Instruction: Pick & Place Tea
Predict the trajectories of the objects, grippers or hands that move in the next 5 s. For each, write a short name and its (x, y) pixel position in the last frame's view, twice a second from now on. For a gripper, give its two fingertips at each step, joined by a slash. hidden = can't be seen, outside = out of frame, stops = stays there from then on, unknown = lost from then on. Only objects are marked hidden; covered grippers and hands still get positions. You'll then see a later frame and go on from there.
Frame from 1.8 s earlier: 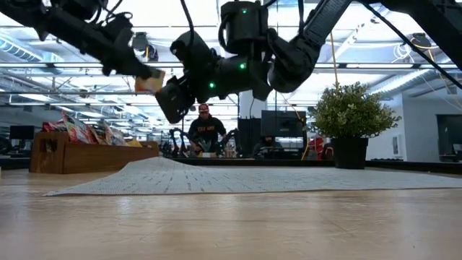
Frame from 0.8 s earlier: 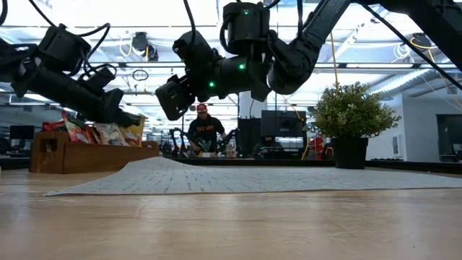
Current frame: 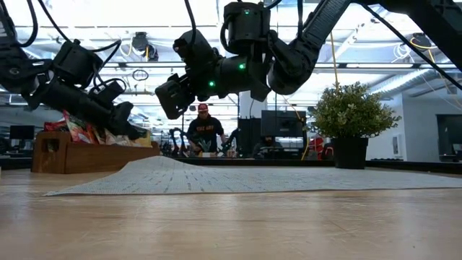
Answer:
yellow and red tea packet: hidden hidden hidden hidden hidden hidden hidden (4, 163) (69, 94) (128, 69) (140, 114)
robot's left gripper: (140, 136)/(141, 136) (139, 134)/(144, 133) (142, 115)/(148, 114) (134, 113)/(123, 103) (34, 89)/outside (10, 169)/outside outside outside (14, 97)/(13, 97) (129, 39)/(129, 39) (141, 104)/(141, 104)
robot's right gripper: (161, 90)/(170, 85) (162, 91)/(170, 86) (162, 93)/(170, 88) (175, 99)/(182, 91) (168, 88)/(176, 79) (176, 67)/(184, 59) (179, 64)/(187, 57) (179, 64)/(187, 57) (179, 65)/(187, 57) (180, 67)/(189, 60) (182, 74)/(191, 68)

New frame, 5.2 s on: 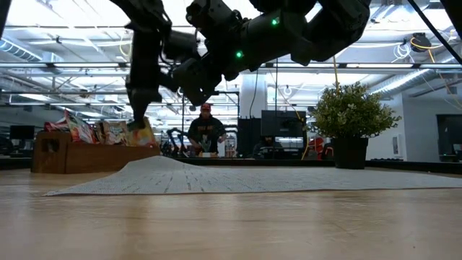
robot's left gripper: (137, 121)/(137, 121) (128, 127)/(128, 127) (133, 132)/(133, 132) (124, 123)/(125, 125) (160, 44)/(161, 41) (120, 47)/(115, 42) (99, 68)/(94, 64) (102, 58)/(98, 53) stops
robot's right gripper: (183, 77)/(191, 71) (183, 77)/(191, 71) (183, 77)/(191, 71) (183, 78)/(191, 72) (180, 69)/(187, 67) (314, 52)/(314, 56) (357, 47)/(353, 51) (376, 9)/(370, 16) stops

